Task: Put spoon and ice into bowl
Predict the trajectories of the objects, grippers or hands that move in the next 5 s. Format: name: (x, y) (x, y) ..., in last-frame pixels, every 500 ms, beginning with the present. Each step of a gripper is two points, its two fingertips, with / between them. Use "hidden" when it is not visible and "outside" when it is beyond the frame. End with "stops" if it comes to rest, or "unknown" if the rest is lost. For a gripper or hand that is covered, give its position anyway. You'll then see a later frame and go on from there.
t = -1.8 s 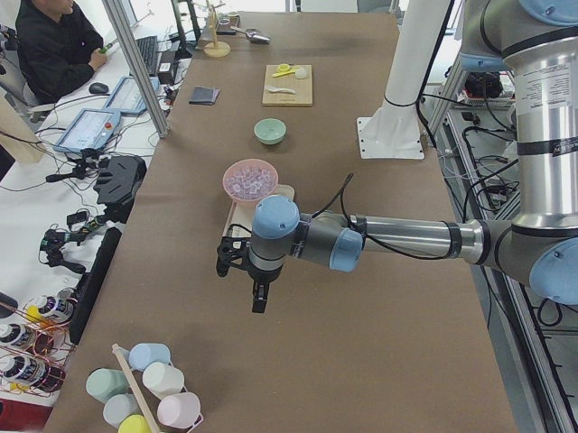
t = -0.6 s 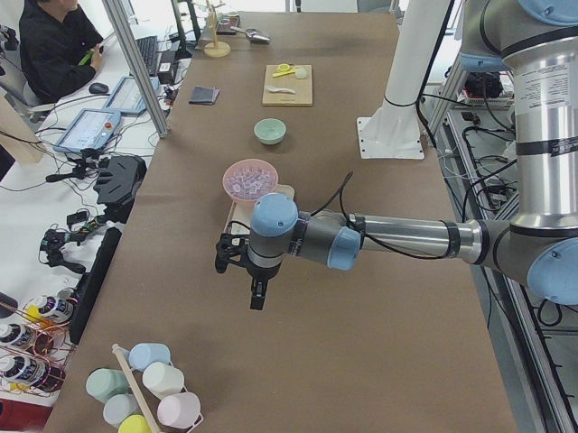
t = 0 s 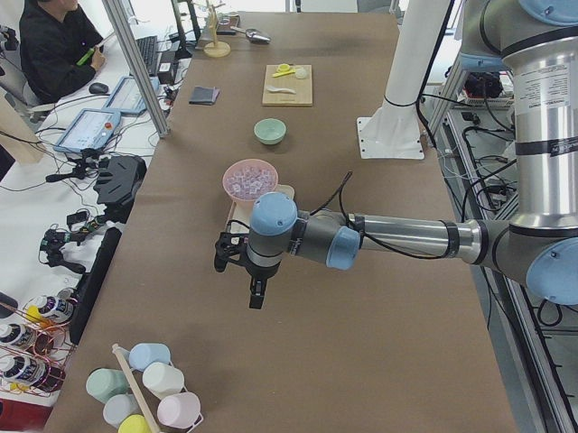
robot's left gripper: (254, 302)/(259, 271) (255, 303)/(259, 271) (255, 303)/(259, 271) (254, 302)/(259, 270) (249, 298)/(254, 266) (245, 292)/(251, 261) (231, 266)/(241, 238) (223, 213)/(237, 190) (233, 185)/(243, 163) (245, 170)/(253, 150) (243, 178)/(251, 159)
robot's right gripper: (301, 12)/(301, 5) (300, 12)/(301, 5) (300, 12)/(300, 5) (299, 12)/(299, 6) (299, 12)/(299, 7) (298, 12)/(298, 6) (294, 11)/(294, 5) (284, 7)/(286, 3) (281, 10)/(281, 6) (279, 12)/(279, 8) (279, 14)/(279, 10)

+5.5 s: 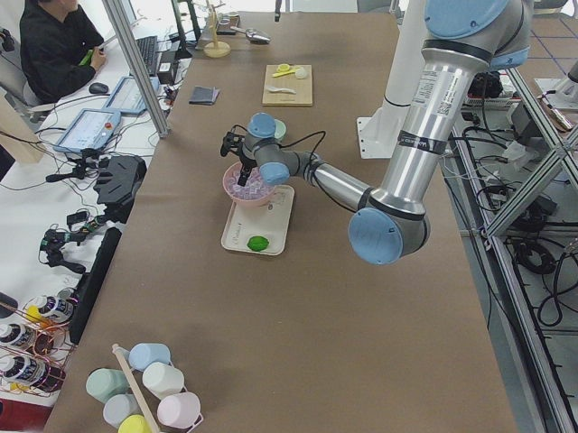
robot's left gripper: (241, 183)/(248, 164) (242, 185)/(248, 168) (244, 185)/(250, 169) (244, 185)/(248, 174) (244, 179)/(245, 175) (243, 173)/(243, 173) (241, 182)/(246, 168) (242, 183)/(247, 172) (244, 185)/(247, 175) (246, 186)/(250, 176) (248, 188)/(251, 178)
robot's right gripper: (278, 21)/(279, 17) (278, 31)/(280, 27) (277, 37)/(280, 33) (274, 42)/(278, 38) stops

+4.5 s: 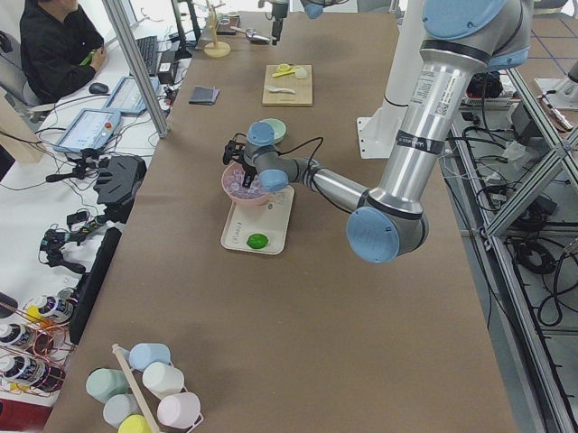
clear ice cube: (247, 188) (247, 188) (246, 184) (242, 179) (238, 169) (237, 154) (237, 145) (237, 145) (237, 144) (238, 144) (247, 141)
robot's left gripper: (246, 186)/(250, 176) (248, 188)/(251, 178) (249, 185)/(250, 180) (244, 177)/(246, 172) (240, 167)/(242, 162) (237, 152)/(239, 147) (236, 142)/(238, 138) (236, 143)/(238, 138) (236, 142)/(238, 137) (238, 141)/(239, 136) (242, 135)/(243, 131)
robot's right gripper: (275, 45)/(278, 41) (275, 45)/(278, 41) (275, 45)/(278, 41) (275, 46)/(278, 42) (279, 61)/(281, 55) (282, 78)/(284, 70) (283, 91)/(285, 82) (284, 94)/(286, 87) (285, 94)/(286, 89) (284, 91)/(284, 89) (279, 84)/(280, 83)

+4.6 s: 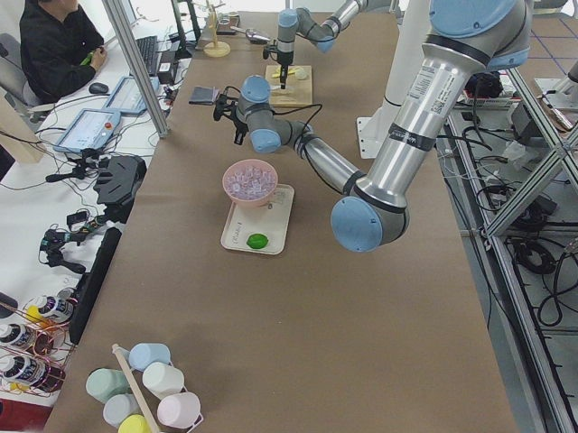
white spoon: (276, 88) (274, 87) (272, 86) (269, 86) hidden hidden hidden hidden hidden hidden (276, 133)
clear ice cube: (238, 143) (250, 140) (262, 136) (273, 133) hidden hidden hidden hidden hidden hidden hidden
robot's left gripper: (238, 141)/(239, 136) (247, 131)/(248, 126) (266, 126)/(267, 122) (272, 131)/(274, 124) (260, 129)/(266, 112) (236, 136)/(245, 117) (225, 147)/(237, 128) (221, 152)/(234, 133) (221, 157)/(233, 138) (215, 172)/(228, 152) (207, 213)/(223, 193)
robot's right gripper: (283, 89)/(283, 87) (278, 82)/(279, 81) (275, 80)/(275, 79) (277, 85)/(278, 83) (284, 93)/(284, 92) (284, 107)/(284, 105) (282, 117)/(282, 115) (280, 126)/(280, 124) (274, 123)/(276, 114) (269, 86)/(270, 78) (274, 55)/(273, 47)

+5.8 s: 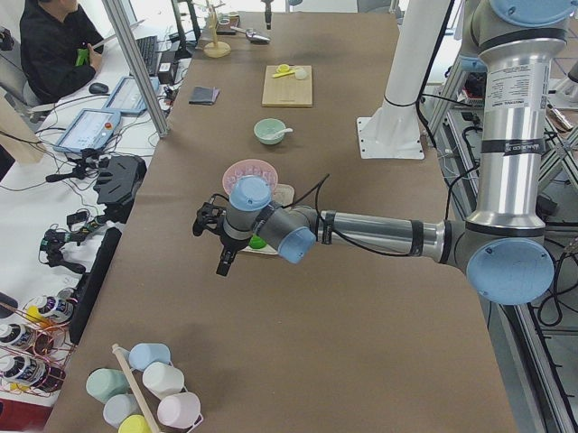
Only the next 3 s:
robot's left gripper: (222, 271)/(233, 244) (230, 297)/(239, 266) (234, 303)/(239, 269) (244, 288)/(247, 255) stops
robot's right gripper: (270, 29)/(271, 21) (283, 18)/(283, 11) (287, 14)/(287, 7) stops

